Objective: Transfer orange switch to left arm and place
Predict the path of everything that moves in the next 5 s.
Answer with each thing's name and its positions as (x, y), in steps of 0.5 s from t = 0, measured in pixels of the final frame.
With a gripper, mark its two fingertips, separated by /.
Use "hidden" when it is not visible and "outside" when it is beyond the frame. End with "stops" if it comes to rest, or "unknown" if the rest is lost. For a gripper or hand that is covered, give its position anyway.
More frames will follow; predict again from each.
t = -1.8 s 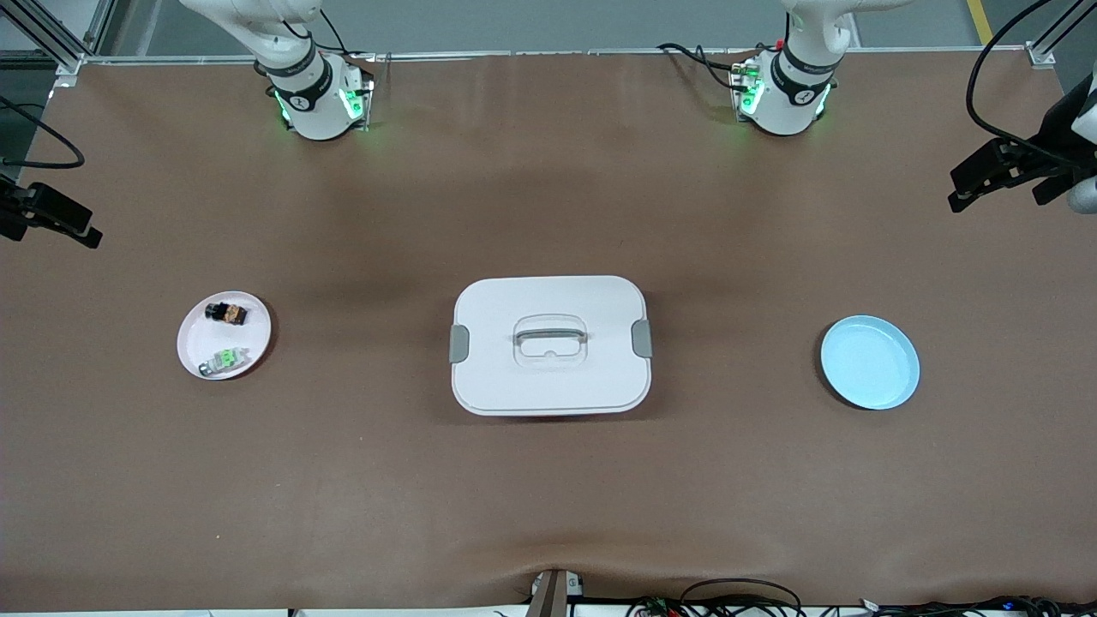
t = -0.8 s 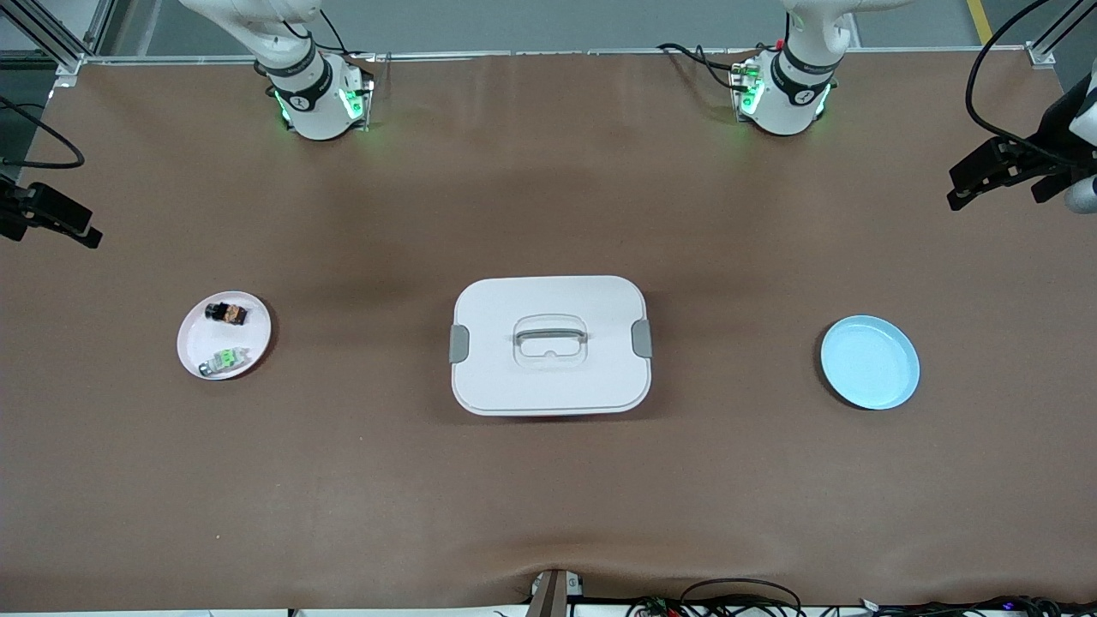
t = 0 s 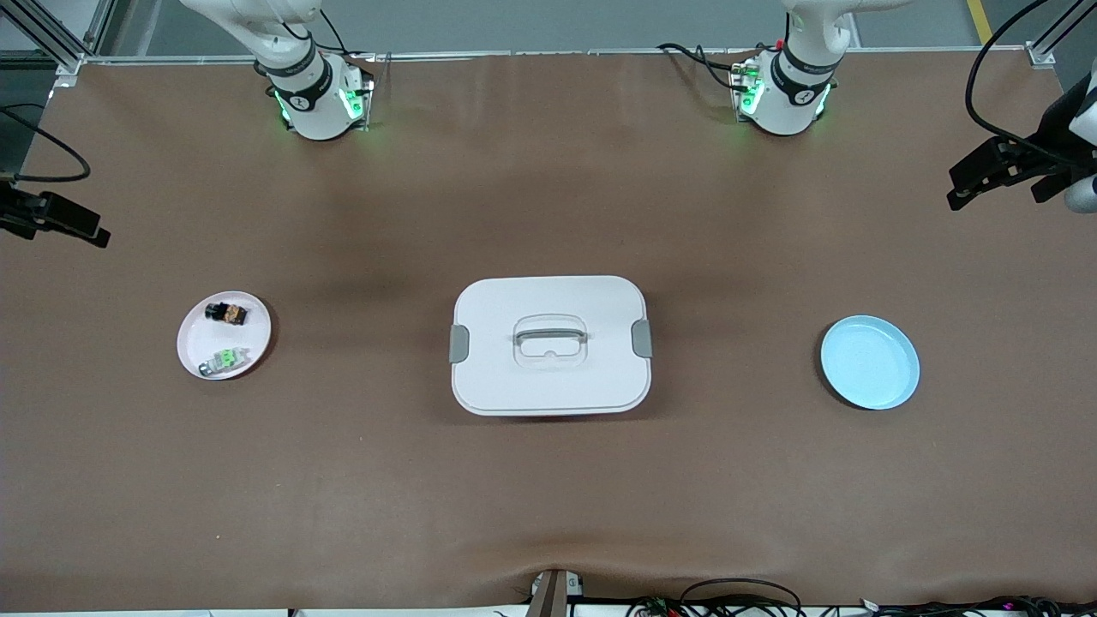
robot's right gripper: (37, 233)/(104, 241) (76, 276)/(139, 284) (130, 293)/(183, 299) (159, 303)/(208, 310) (183, 308)/(228, 314) (184, 305)/(227, 310) (193, 304)/(235, 308) (201, 305)/(242, 310) (210, 308)/(243, 312) (212, 309)/(242, 312) (198, 298)/(230, 302)

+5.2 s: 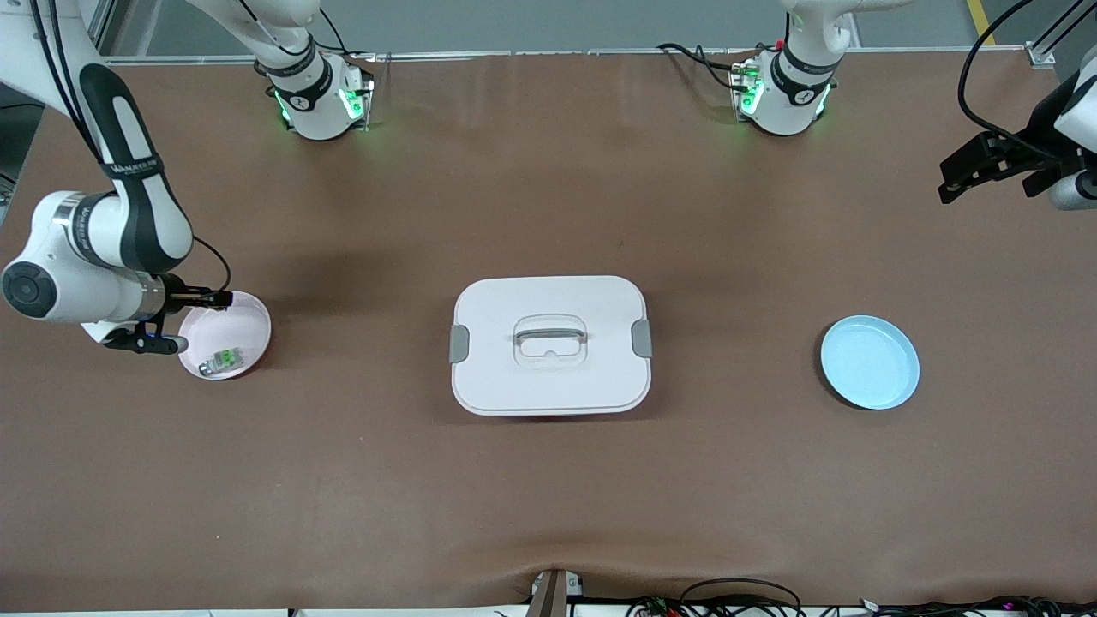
orange and black switch: (211, 300) (225, 277) (267, 260) (340, 237) (427, 223) (507, 222) (554, 226) (578, 235) (586, 238) stops
robot's right gripper: (194, 293)/(227, 296) (204, 263)/(239, 272) (248, 239)/(282, 257) (330, 214)/(359, 243) (427, 197)/(452, 232) (514, 195)/(532, 235) (558, 203)/(571, 245) (589, 212)/(599, 253) stops

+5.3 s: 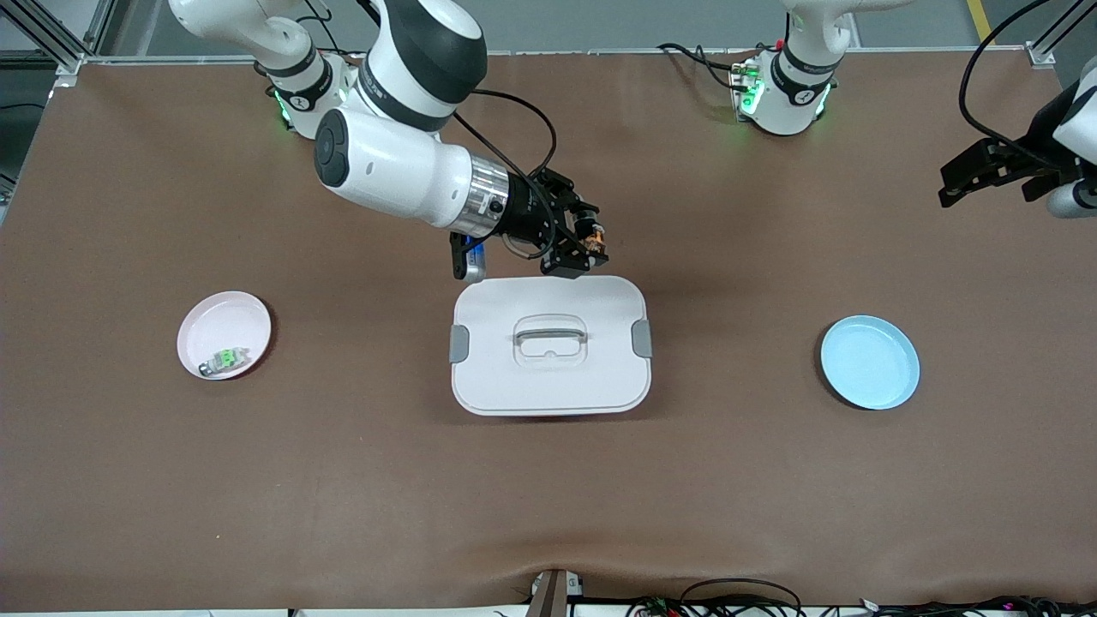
orange and black switch: (590, 238) (590, 238) (590, 238) (590, 238) (590, 238) (588, 240) (587, 241) (586, 243) (586, 245) (661, 279) (739, 314)
robot's left gripper: (944, 199)/(1021, 194) (864, 199)/(924, 209) (739, 237)/(790, 257) (630, 233)/(675, 255) (595, 220)/(638, 243) (570, 224)/(604, 241) (574, 237)/(591, 245) (573, 237)/(590, 245) (576, 240)/(592, 250) (625, 273)/(643, 281) (710, 307)/(730, 313)
robot's right gripper: (596, 216)/(604, 258) (597, 216)/(605, 258) (597, 215)/(605, 258) (597, 215)/(605, 258) (597, 216)/(606, 258) (597, 216)/(605, 258) (594, 219)/(602, 262) (593, 220)/(601, 263) (590, 211)/(600, 268) (582, 209)/(594, 267) (478, 196)/(505, 245)

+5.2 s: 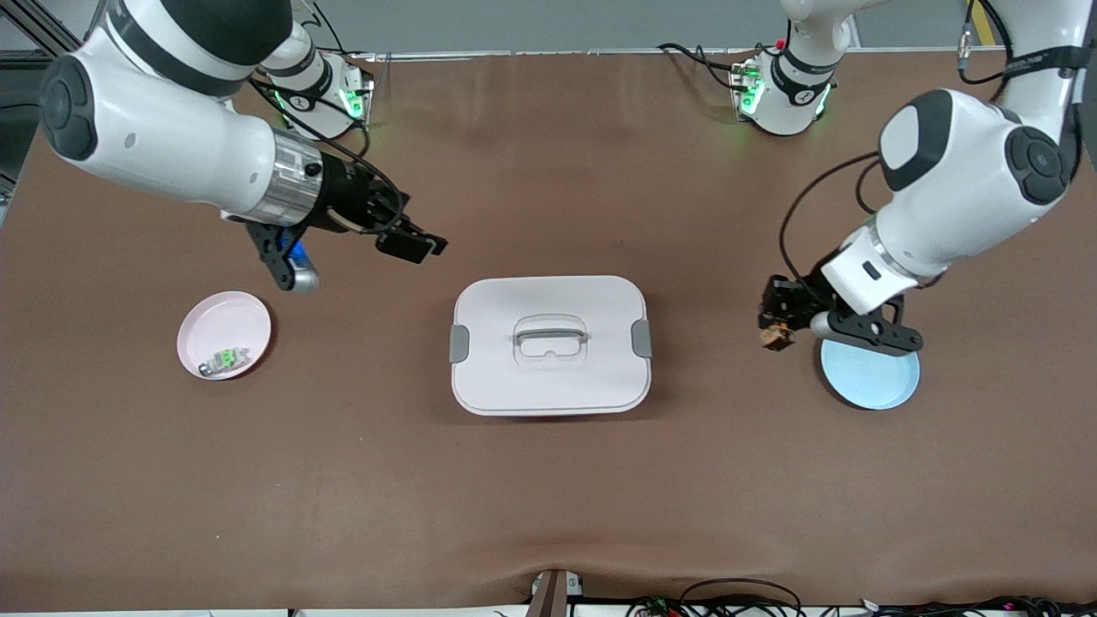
orange and black switch: (776, 331) (853, 344) (876, 358) (885, 368) stops
robot's left gripper: (761, 320)/(781, 326) (841, 331)/(861, 340) (888, 337)/(903, 352) (887, 359)/(895, 376) (892, 362)/(896, 380) (884, 354)/(888, 374) (886, 354)/(906, 399) (897, 362)/(941, 402) (896, 370)/(955, 391) (884, 355)/(945, 355) (869, 350)/(933, 350)
robot's right gripper: (412, 203)/(446, 245) (341, 211)/(390, 236) (244, 226)/(300, 236) (172, 222)/(232, 226) (92, 227)/(153, 227) (57, 228)/(121, 228) (48, 230)/(114, 231) stops

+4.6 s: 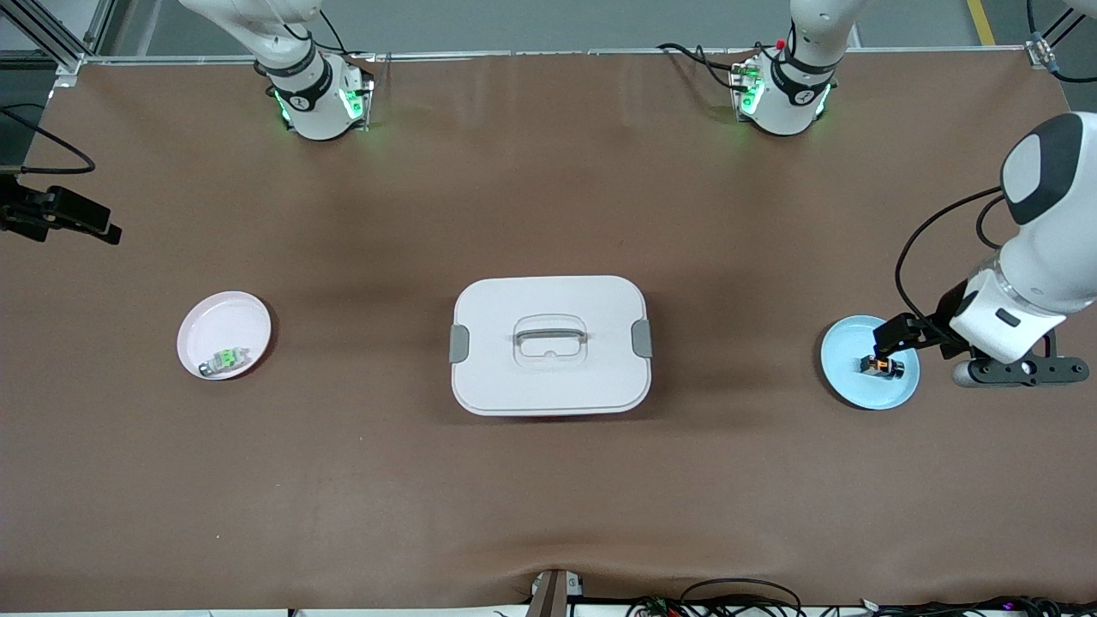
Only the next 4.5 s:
robot's left gripper: (881, 351)/(943, 350) (870, 352)/(935, 351) (890, 316)/(959, 311) (905, 257)/(981, 253) (926, 228)/(1001, 225) (910, 215)/(984, 214) (912, 203)/(987, 202) (924, 204)/(998, 201) (927, 203)/(1002, 201) (930, 200)/(1006, 197)

